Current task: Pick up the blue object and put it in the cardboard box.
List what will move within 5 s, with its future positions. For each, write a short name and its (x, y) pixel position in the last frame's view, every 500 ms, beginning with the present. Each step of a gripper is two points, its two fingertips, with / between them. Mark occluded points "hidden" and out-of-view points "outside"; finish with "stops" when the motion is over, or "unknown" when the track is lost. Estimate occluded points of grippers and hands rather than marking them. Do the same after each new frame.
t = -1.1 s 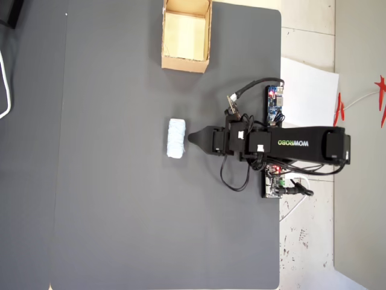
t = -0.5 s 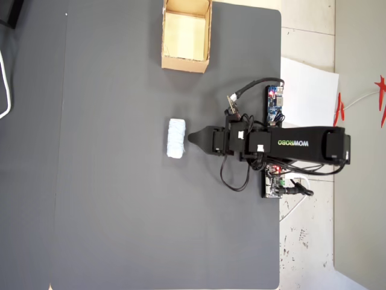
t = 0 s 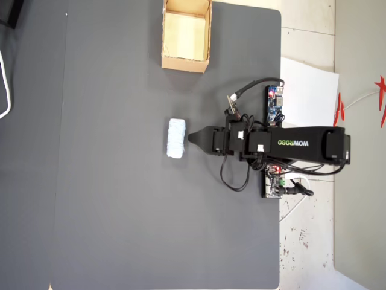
light blue spool of string: (176, 138) (176, 138) (176, 138) (176, 138) (176, 138) (176, 138) (176, 138) (176, 139) (175, 122) (171, 80) (171, 43)
gripper: (187, 139)/(182, 136) (187, 139)/(182, 136) (186, 139)/(182, 136) (187, 139)/(182, 135) (184, 133)/(179, 135) (181, 134)/(173, 136) (173, 136)/(161, 137) (166, 134)/(152, 134) (158, 132)/(149, 130) (142, 106)/(137, 101) (161, 11)/(160, 2)

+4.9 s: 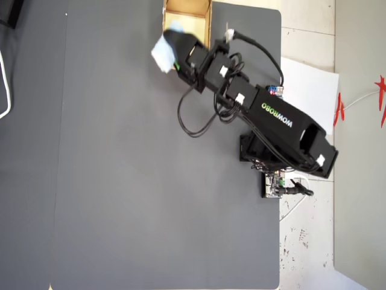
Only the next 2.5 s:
light blue spool of string: (168, 47) (184, 30) (196, 14) (197, 21) (197, 28) (198, 34)
gripper: (155, 24)/(154, 16) (175, 5)/outside (176, 10)/outside (161, 75)/(160, 67) (171, 129)/(169, 126) (186, 140)/(181, 137)

